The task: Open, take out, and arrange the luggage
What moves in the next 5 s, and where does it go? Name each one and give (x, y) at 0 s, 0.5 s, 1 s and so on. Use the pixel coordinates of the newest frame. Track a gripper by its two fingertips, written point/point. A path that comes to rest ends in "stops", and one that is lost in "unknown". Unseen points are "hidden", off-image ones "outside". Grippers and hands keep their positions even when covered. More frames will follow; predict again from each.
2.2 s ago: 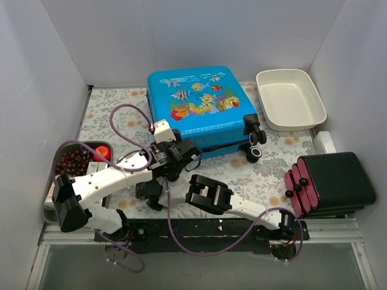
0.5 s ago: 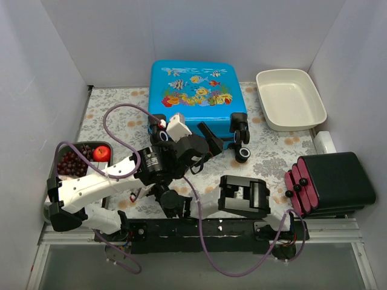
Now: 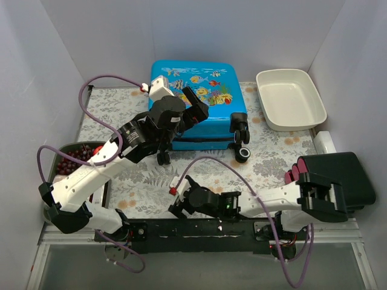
blue fish-print suitcase: (197, 106) (197, 106) (195, 107) (190, 107) (180, 108) (178, 108) (178, 108) (178, 108) (178, 108) (175, 108) (177, 100)
robot's left gripper: (184, 117)/(207, 106) (171, 143)/(194, 138) (168, 152)/(190, 144) (144, 149)/(161, 135) (116, 144)/(125, 125) (151, 134)/(168, 122) (180, 155)/(203, 156) (177, 156)/(201, 156) (184, 152)/(198, 153) (182, 142)/(194, 141) (161, 103)/(172, 97)
robot's right gripper: (170, 208)/(181, 188) (214, 169)/(230, 160) (238, 147)/(257, 146) (247, 145)/(267, 144) (247, 146)/(267, 147) (239, 150)/(258, 151) (236, 149)/(254, 150) (233, 149)/(251, 149) (232, 149)/(250, 149) (232, 147)/(250, 147) (229, 119)/(248, 120)

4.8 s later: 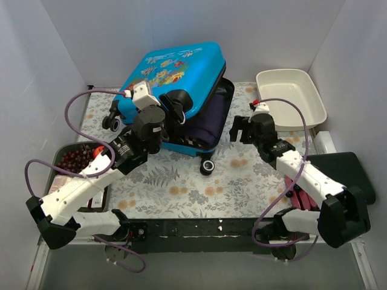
blue fish-print suitcase: (177, 101) (177, 97) (186, 100) (193, 116) (196, 126) (192, 131) (194, 145) (190, 146) (179, 138) (173, 140) (173, 140)
folded purple garment: (201, 120) (200, 118) (202, 123) (225, 149) (241, 164) (247, 166) (254, 172) (247, 169) (231, 159) (225, 163) (225, 163)
robot's left gripper: (167, 109)/(178, 105) (156, 96)/(166, 89) (147, 89)/(156, 81) (125, 87)/(130, 76) (111, 102)/(112, 90) (92, 122)/(91, 109) (89, 144)/(89, 131) (92, 145)/(93, 132) (99, 151)/(107, 131) (116, 146)/(129, 128) (149, 142)/(166, 131)
robot's right gripper: (231, 131)/(249, 131) (221, 110)/(236, 114) (233, 125)/(233, 125) (265, 160)/(265, 160) (271, 167)/(272, 167) (281, 165)/(281, 165) (284, 169)/(285, 169) (281, 170)/(281, 170) (261, 161)/(261, 161) (249, 162)/(261, 165) (256, 140)/(276, 144)

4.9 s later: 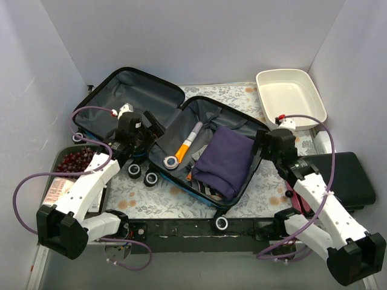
folded purple garment: (225, 163) (225, 163) (225, 163) (224, 165) (224, 167) (225, 165) (226, 163) (223, 158) (220, 157) (217, 158) (215, 159)
white rectangular tub: (291, 100) (291, 100) (291, 100) (289, 104) stops
robot's left gripper: (147, 141)/(164, 128) (158, 148)/(175, 139) (161, 149)/(178, 141) (162, 151)/(179, 143) (180, 163)/(198, 160) (192, 178)/(207, 179) (195, 173)/(196, 173) (185, 155)/(186, 155) (184, 157)/(185, 157) (182, 158)/(184, 158) (180, 159)/(181, 159)
robot's right gripper: (254, 145)/(274, 150) (266, 108)/(281, 111) (258, 112)/(270, 113) (261, 124)/(272, 127) (269, 125)/(283, 131) (276, 124)/(292, 130) (246, 133)/(261, 132) (234, 146)/(248, 141) (238, 145)/(252, 143) (233, 148)/(244, 146) (231, 148)/(231, 148)

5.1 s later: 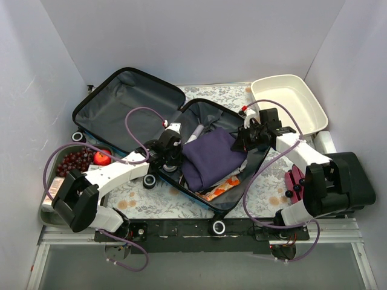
folded purple garment: (214, 159) (215, 152) (223, 138) (234, 115) (238, 103) (237, 106) (237, 135) (240, 138) stops
robot's left gripper: (180, 159)/(181, 159) (182, 152)/(183, 152) (179, 146)/(199, 147) (169, 139)/(190, 138) (163, 139)/(185, 136) (169, 145)/(189, 140) (179, 153)/(198, 148) (199, 146)/(218, 143) (204, 147)/(222, 146) (203, 147)/(222, 146) (201, 144)/(219, 143)
robot's right gripper: (232, 148)/(232, 148) (235, 138)/(236, 137) (244, 124)/(245, 123) (256, 102)/(257, 101) (262, 66)/(263, 65) (240, 91)/(242, 90) (249, 145)/(250, 146) (254, 146)/(274, 154) (248, 139)/(266, 145) (241, 138)/(258, 144) (248, 139)/(251, 141)

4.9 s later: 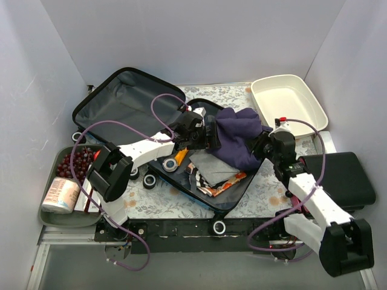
folded purple garment: (239, 138) (245, 120) (252, 113) (242, 134) (240, 139) (238, 144) (237, 146) (238, 144) (242, 142) (243, 138) (241, 134)
robot's left gripper: (202, 146)/(220, 144) (190, 124)/(210, 122) (203, 136)/(219, 128) (210, 153)/(221, 140) (213, 151)/(224, 139) (217, 143)/(218, 142) (216, 144)/(218, 142) (218, 142)/(220, 141) (218, 142)/(220, 140) (215, 140)/(221, 136) (201, 132)/(216, 120)
robot's right gripper: (247, 142)/(250, 143) (256, 117)/(259, 119) (261, 109)/(263, 111) (243, 138)/(243, 140) (241, 146)/(241, 149) (244, 144)/(256, 154) (255, 148)/(277, 143) (218, 177)/(228, 157) (234, 169)/(243, 150) (240, 165)/(249, 147) (247, 156)/(253, 147)

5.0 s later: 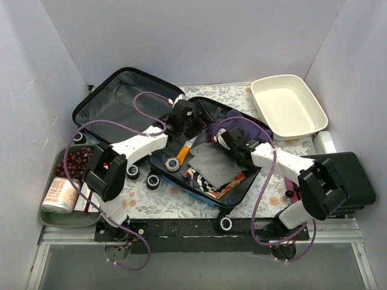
folded purple garment: (241, 134) (250, 125) (267, 102) (284, 101) (294, 105) (301, 104) (309, 103) (301, 104) (292, 106) (283, 107) (282, 108)
robot's left gripper: (201, 131)/(216, 119) (183, 122)/(197, 108) (175, 123)/(190, 109) (173, 125)/(189, 111) (172, 130)/(188, 118) (170, 130)/(187, 118) (171, 131)/(188, 119) (173, 133)/(189, 121) (174, 132)/(191, 121) (176, 133)/(193, 122) (180, 135)/(198, 128)
robot's right gripper: (248, 155)/(253, 147) (256, 130)/(264, 124) (270, 103)/(279, 100) (284, 101)/(292, 98) (284, 105)/(292, 102) (296, 104)/(304, 102) (307, 102)/(312, 98) (297, 102)/(302, 99) (274, 107)/(292, 104) (265, 109)/(284, 110) (256, 107)/(277, 105)

